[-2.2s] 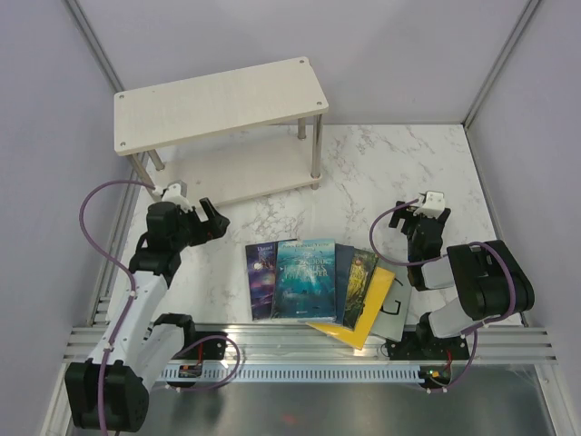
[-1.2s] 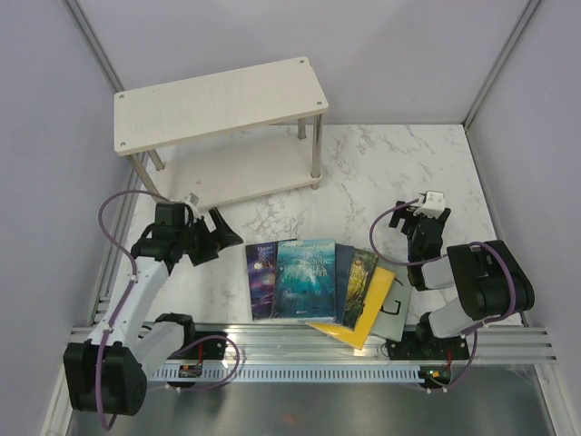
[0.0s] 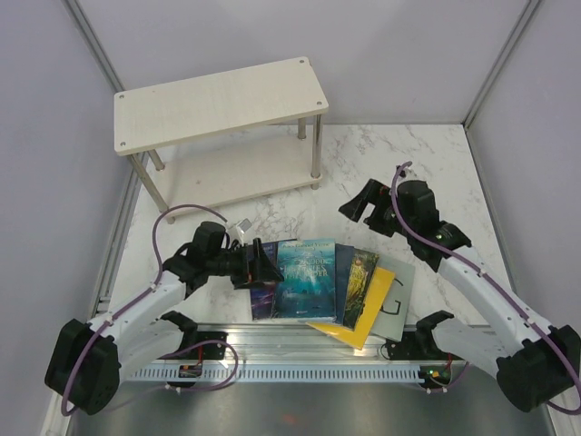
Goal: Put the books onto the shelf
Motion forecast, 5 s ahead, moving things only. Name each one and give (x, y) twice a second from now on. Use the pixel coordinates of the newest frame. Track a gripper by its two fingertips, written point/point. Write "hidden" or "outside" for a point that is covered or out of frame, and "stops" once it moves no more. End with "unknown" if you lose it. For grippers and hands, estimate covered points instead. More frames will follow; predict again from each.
teal book: (305, 280) (303, 280) (293, 280) (284, 275) (273, 257) (270, 243) (270, 231) (266, 220) (278, 184) (273, 164) (276, 163)
robot's left gripper: (265, 285)/(283, 278) (271, 288)/(287, 281) (271, 295)/(286, 286) (275, 286)/(278, 283) (264, 275)/(268, 271) (266, 251)/(269, 246) (268, 248)/(269, 243) (262, 249)/(269, 233) (247, 248)/(261, 235) (236, 255)/(253, 242) (236, 256)/(256, 244)
robot's right gripper: (343, 207)/(365, 219) (327, 253)/(343, 260) (310, 277)/(320, 279) (303, 274)/(311, 276) (292, 274)/(314, 279) (286, 263)/(304, 272) (288, 254)/(292, 261) (288, 228)/(290, 233) (293, 189)/(295, 194) (288, 171)/(289, 177) (298, 161)/(300, 182)

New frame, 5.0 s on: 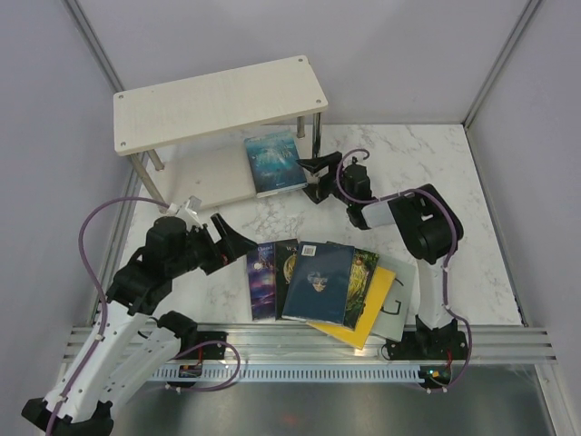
navy blue book: (319, 282) (319, 282) (319, 282) (319, 282) (315, 280) (312, 277) (308, 275) (302, 270) (296, 263) (286, 256) (276, 241)
robot's left gripper: (236, 256)/(256, 244) (246, 261)/(267, 251) (272, 274)/(288, 265) (290, 283)/(307, 276) (294, 286)/(308, 278) (295, 292)/(303, 281) (287, 287)/(293, 274) (278, 288)/(286, 275) (275, 275)/(280, 264) (276, 261)/(277, 258) (262, 244)/(262, 240)
robot's right gripper: (299, 162)/(301, 184) (326, 179)/(333, 202) (351, 208)/(370, 224) (346, 263)/(365, 277) (328, 266)/(345, 277) (328, 272)/(333, 276) (323, 266)/(327, 270) (317, 261)/(319, 264) (316, 256)/(317, 260) (303, 248)/(304, 252) (295, 242)/(298, 257)

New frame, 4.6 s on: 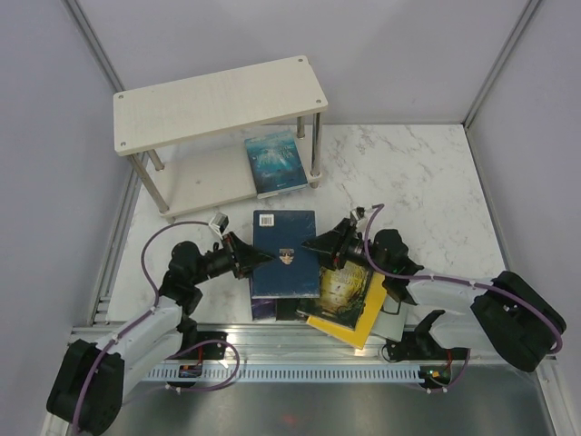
navy blue book: (285, 253) (272, 236) (270, 215) (268, 185) (269, 157) (274, 158) (282, 166) (284, 167) (280, 160) stops
robot's left gripper: (275, 258)/(275, 256) (261, 240)/(261, 237) (256, 217)/(256, 214) (246, 233)/(256, 216) (237, 245)/(250, 230) (232, 248)/(248, 234) (232, 250)/(248, 235) (233, 251)/(250, 236) (233, 252)/(250, 237) (233, 253)/(251, 238) (256, 268)/(275, 257)
robot's right gripper: (301, 244)/(303, 252) (292, 247)/(295, 261) (281, 233)/(282, 236) (291, 192)/(292, 196) (278, 170)/(278, 174) (285, 166)/(287, 174) (291, 169)/(294, 188) (293, 184)/(296, 196) (291, 183)/(292, 187) (288, 179)/(297, 199) (308, 194)/(320, 210)

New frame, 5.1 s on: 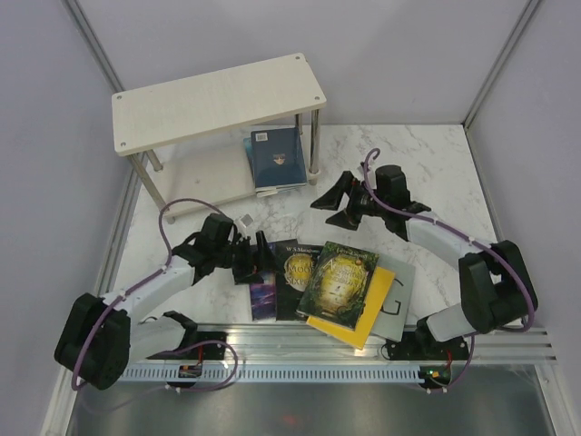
black book with gold moon: (299, 282) (296, 279) (279, 264) (260, 235) (262, 225) (261, 226) (262, 224) (264, 209) (268, 174) (275, 155) (275, 157)
robot's left gripper: (264, 279)/(284, 269) (287, 289)/(297, 281) (265, 269)/(267, 267) (252, 242)/(253, 240) (254, 236)/(254, 233) (254, 235)/(254, 232) (256, 236)/(256, 233) (253, 231)/(258, 214) (244, 231)/(256, 216) (241, 235)/(255, 220) (240, 238)/(254, 224)
robot's right gripper: (313, 205)/(327, 220) (329, 227)/(344, 241) (329, 225)/(344, 238) (308, 238)/(322, 249) (303, 239)/(316, 251) (295, 242)/(298, 249) (293, 237)/(295, 242) (289, 227)/(290, 229) (292, 175)/(293, 177) (295, 168)/(296, 171) (291, 158)/(298, 179)

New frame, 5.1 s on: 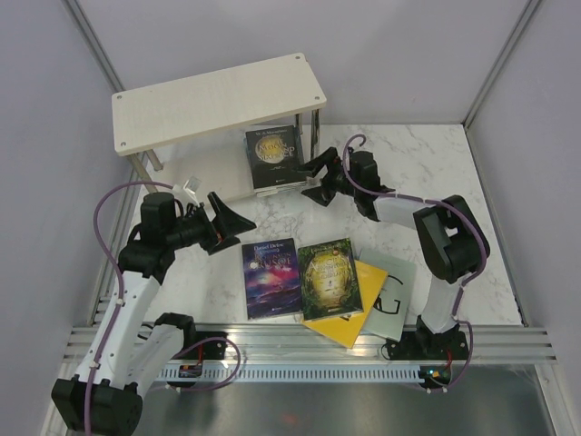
purple book: (271, 278) (271, 278) (275, 277) (278, 276) (279, 269) (265, 248) (268, 237) (270, 228) (270, 222) (281, 185) (286, 129)
green and gold book: (330, 279) (330, 279) (333, 278) (336, 278) (338, 281) (322, 283) (309, 288) stops
robot's left gripper: (240, 239)/(254, 225) (233, 263)/(252, 248) (231, 287)/(254, 270) (262, 286)/(278, 270) (264, 266)/(266, 265) (251, 243)/(253, 241) (252, 237)/(254, 235) (255, 230)/(256, 228) (256, 225)/(256, 221) (253, 227)/(257, 213) (250, 235)/(256, 222)
robot's right gripper: (295, 170)/(304, 191) (299, 206)/(314, 223) (285, 240)/(305, 251) (277, 236)/(297, 244) (282, 244)/(301, 250) (300, 244)/(319, 250) (303, 245)/(316, 256) (301, 246)/(305, 255) (301, 233)/(301, 235) (315, 198)/(316, 201) (317, 141)/(317, 144)

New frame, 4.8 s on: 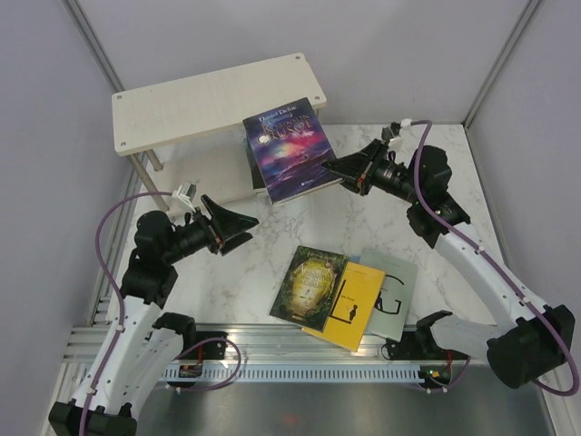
purple book: (292, 151) (277, 103) (271, 79) stops
green and gold book: (309, 288) (309, 288) (309, 288) (309, 288) (310, 288) (313, 287) (317, 284) (315, 278) (302, 267) (286, 255) (272, 235)
robot's left gripper: (251, 233)/(257, 219) (250, 237)/(256, 224) (248, 235)/(256, 224) (249, 251)/(262, 237) (267, 286)/(284, 272) (289, 291)/(301, 280) (291, 292)/(298, 281) (288, 279)/(297, 270) (275, 268)/(291, 260) (273, 248)/(282, 239) (269, 227)/(269, 225)
robot's right gripper: (323, 165)/(323, 168) (301, 112)/(302, 116) (302, 103)/(306, 128) (325, 161)/(337, 180) (326, 261)/(350, 274) (321, 270)/(339, 285) (326, 285)/(327, 286) (321, 270)/(323, 272) (309, 261)/(310, 263) (298, 251)/(298, 252) (288, 235)/(287, 243)

